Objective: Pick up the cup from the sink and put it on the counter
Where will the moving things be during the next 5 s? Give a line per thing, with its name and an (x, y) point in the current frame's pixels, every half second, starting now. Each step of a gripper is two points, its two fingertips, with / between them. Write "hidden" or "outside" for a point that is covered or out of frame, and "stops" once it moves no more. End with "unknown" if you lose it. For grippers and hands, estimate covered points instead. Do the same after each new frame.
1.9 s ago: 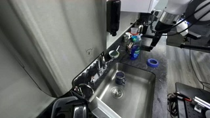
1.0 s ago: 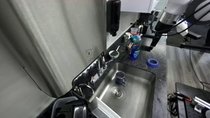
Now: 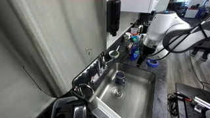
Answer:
dark blue mug: (120, 78) (120, 78) (120, 78) (120, 78) (120, 78) (120, 78) (120, 78) (120, 78) (120, 78) (120, 77) (122, 73)
gripper: (143, 59)/(138, 66) (140, 69)/(134, 75) (139, 70)/(134, 76) (138, 74)/(134, 81) (134, 77)/(129, 84) (130, 79)/(125, 85) (128, 79)/(123, 84) (126, 80)/(123, 83) (125, 81)/(124, 82) (125, 81)/(124, 82) (127, 76)/(126, 77)

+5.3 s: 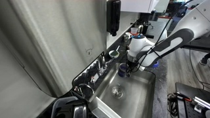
dark blue mug: (123, 70) (130, 69) (138, 68) (141, 65) (143, 63) (143, 63) (143, 63) (143, 63) (142, 62) (141, 61) (142, 60)
gripper: (130, 74)/(129, 75) (137, 72)/(136, 73) (145, 73)/(143, 73) (146, 69)/(144, 70) (146, 68)/(145, 68) (147, 67)/(145, 67) (147, 67)/(145, 67) (147, 67)/(145, 67) (146, 67)/(144, 68) (144, 65)/(142, 65) (145, 63)/(143, 63)

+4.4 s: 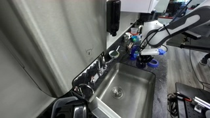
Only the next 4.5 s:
gripper: (144, 65)/(142, 65) (145, 63)/(143, 63) (144, 63)/(142, 62) (143, 63)/(141, 63) (143, 64)/(141, 64) (145, 63)/(139, 63) (147, 63)/(138, 63) (149, 62)/(139, 63) (149, 60)/(140, 64) (147, 57)/(142, 63)

